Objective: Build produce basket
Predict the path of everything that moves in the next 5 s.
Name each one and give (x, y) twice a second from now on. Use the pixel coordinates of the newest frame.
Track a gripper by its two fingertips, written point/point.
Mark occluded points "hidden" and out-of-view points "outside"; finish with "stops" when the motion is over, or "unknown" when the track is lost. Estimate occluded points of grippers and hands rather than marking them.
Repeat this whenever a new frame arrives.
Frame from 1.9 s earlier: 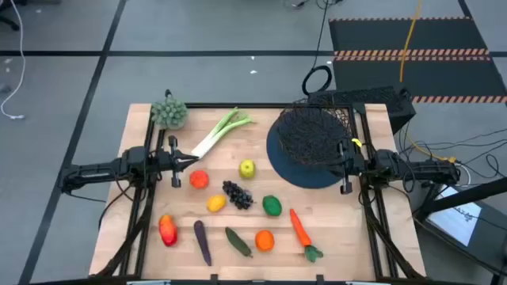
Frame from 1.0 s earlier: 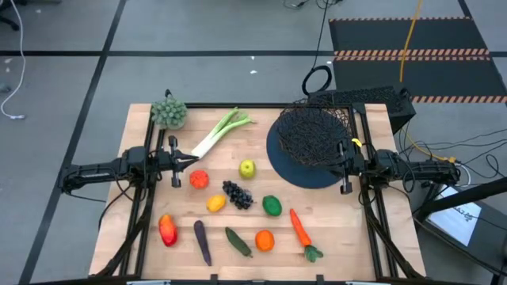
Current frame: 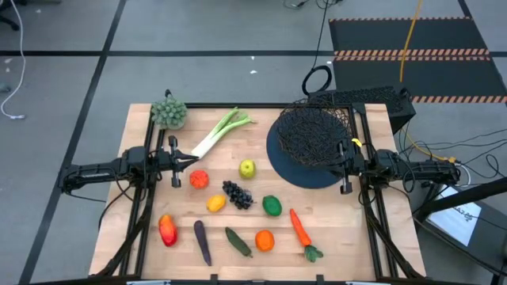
robot's left gripper: (199, 159)/(199, 160) (199, 159)/(199, 160) (199, 159)/(199, 160) (199, 159)/(199, 160) (199, 159)/(199, 160) (199, 159)/(199, 160) (199, 159)/(199, 160) (198, 158)/(198, 159) (193, 147)/(193, 149) (202, 152)/(202, 153) (222, 178)/(222, 180)
robot's right gripper: (320, 166)/(320, 166) (320, 166)/(320, 166) (320, 166)/(320, 166) (320, 166)/(320, 166) (320, 166)/(320, 166) (325, 159)/(325, 159) (320, 153)/(320, 153) (313, 150)/(313, 150) (311, 151)/(311, 151) (310, 160)/(310, 160) (309, 168)/(309, 168)

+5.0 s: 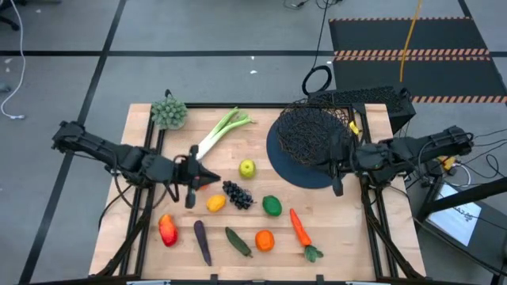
orange carrot with green leaves: (304, 236) (304, 236) (304, 236) (304, 236) (304, 236) (308, 233) (313, 229) (316, 225) (307, 192) (297, 191) (294, 192)
robot's left gripper: (222, 178)/(222, 180) (232, 187)/(231, 189) (231, 187)/(231, 189) (234, 187)/(233, 189) (235, 184)/(235, 186) (235, 185)/(235, 186) (235, 184)/(235, 186) (240, 187)/(240, 189) (259, 187)/(258, 201) (271, 180)/(272, 198) (274, 188)/(274, 195)
robot's right gripper: (309, 168)/(309, 168) (299, 209)/(300, 204) (293, 219)/(294, 212) (295, 229)/(296, 222) (295, 233)/(297, 219) (294, 233)/(299, 219) (300, 228)/(302, 222) (302, 228)/(302, 223) (290, 192)/(290, 185) (280, 194)/(280, 187) (278, 195)/(278, 188)

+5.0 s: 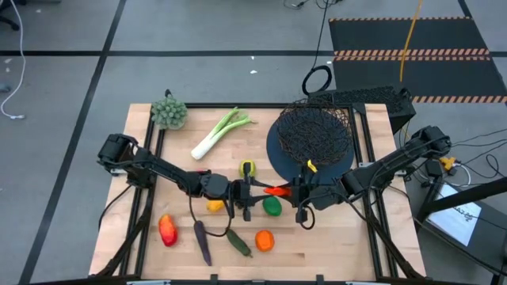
orange carrot with green leaves: (294, 192) (295, 184) (296, 175) (295, 170) (292, 176) (292, 176) (291, 175) (290, 174) (289, 175) (290, 178) (291, 192)
robot's left gripper: (274, 188)/(274, 195) (268, 186)/(268, 192) (260, 188)/(260, 194) (259, 181)/(259, 187) (258, 165)/(258, 170) (259, 161)/(259, 166) (259, 165)/(259, 171) (259, 165)/(259, 171) (260, 165)/(260, 170) (260, 167)/(260, 172) (265, 178)/(264, 184)
robot's right gripper: (278, 195)/(278, 188) (279, 194)/(280, 187) (285, 199)/(285, 187) (290, 195)/(291, 185) (293, 198)/(296, 190) (296, 190)/(300, 181) (293, 185)/(298, 176) (291, 184)/(298, 172) (292, 182)/(298, 173) (294, 187)/(295, 186) (294, 199)/(294, 198)

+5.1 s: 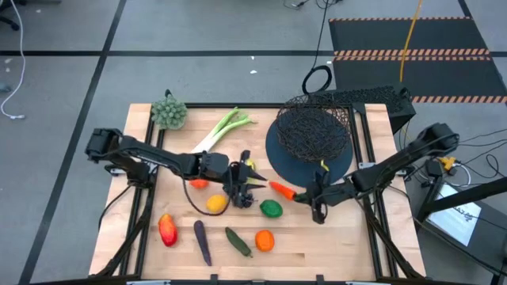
orange carrot with green leaves: (292, 195) (296, 187) (291, 182) (285, 176) (284, 174) (291, 177) (293, 179) (294, 179) (296, 172) (298, 161) (301, 150)
robot's left gripper: (267, 182)/(266, 187) (287, 176)/(286, 193) (295, 177)/(294, 191) (288, 176)/(288, 185) (291, 174)/(291, 184) (295, 177)/(295, 187) (295, 178)/(295, 188) (295, 178)/(295, 188) (292, 173)/(292, 190) (276, 167)/(277, 185) (272, 168)/(272, 182)
robot's right gripper: (296, 201)/(296, 201) (299, 193)/(299, 193) (300, 190)/(300, 190) (303, 194)/(302, 185) (297, 190)/(298, 176) (290, 192)/(291, 178) (285, 191)/(287, 178) (285, 188)/(286, 178) (287, 187)/(287, 181) (291, 180)/(292, 175) (293, 162)/(295, 157)

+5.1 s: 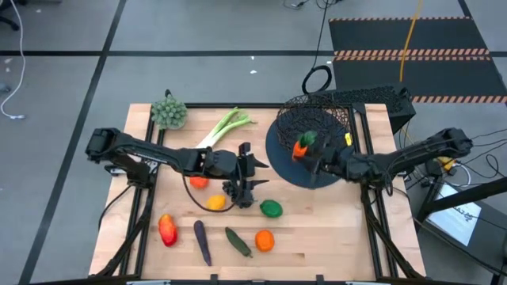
orange carrot with green leaves: (302, 147) (295, 117) (291, 105) (288, 111) (288, 112) (288, 116) stops
green and white leek: (219, 133) (219, 133) (219, 133) (219, 133) (219, 133) (219, 133) (219, 133) (219, 133) (219, 133) (218, 132) (219, 119)
robot's left gripper: (268, 167)/(268, 181) (264, 167)/(264, 178) (262, 167)/(263, 179) (262, 167)/(262, 179) (262, 168)/(262, 179) (247, 156)/(250, 166) (231, 139)/(237, 150) (216, 123)/(226, 137) (211, 124)/(221, 138) (216, 127)/(222, 137) (219, 116)/(220, 118)
robot's right gripper: (294, 154)/(296, 149) (289, 122)/(291, 118) (294, 112)/(297, 109) (289, 117)/(292, 114) (289, 120)/(294, 114) (293, 128)/(299, 119) (311, 154)/(314, 145) (306, 159)/(308, 148) stops

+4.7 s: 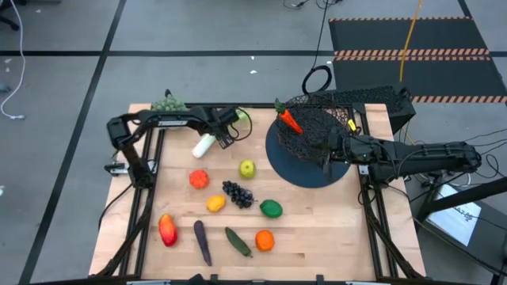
green and white leek: (217, 131) (221, 111) (231, 132) (253, 146) (275, 160) (279, 162) (279, 164) (281, 166) (294, 142) (308, 113) (316, 89)
robot's left gripper: (218, 125)/(222, 131) (216, 112)/(218, 114) (224, 131)/(225, 135) (252, 157)/(253, 161) (269, 163)/(269, 167) (270, 161)/(270, 165) (270, 162)/(271, 167) (268, 157)/(270, 175) (241, 140)/(246, 157) (241, 149)/(245, 161) (241, 151)/(245, 162)
robot's right gripper: (305, 156)/(307, 145) (304, 156)/(307, 145) (291, 160)/(292, 148) (280, 174)/(280, 157) (277, 176)/(278, 156) (272, 178)/(272, 159) (265, 175)/(265, 164) (265, 174)/(265, 167) (275, 164)/(276, 157) (306, 113)/(310, 108) (312, 99)/(317, 96)

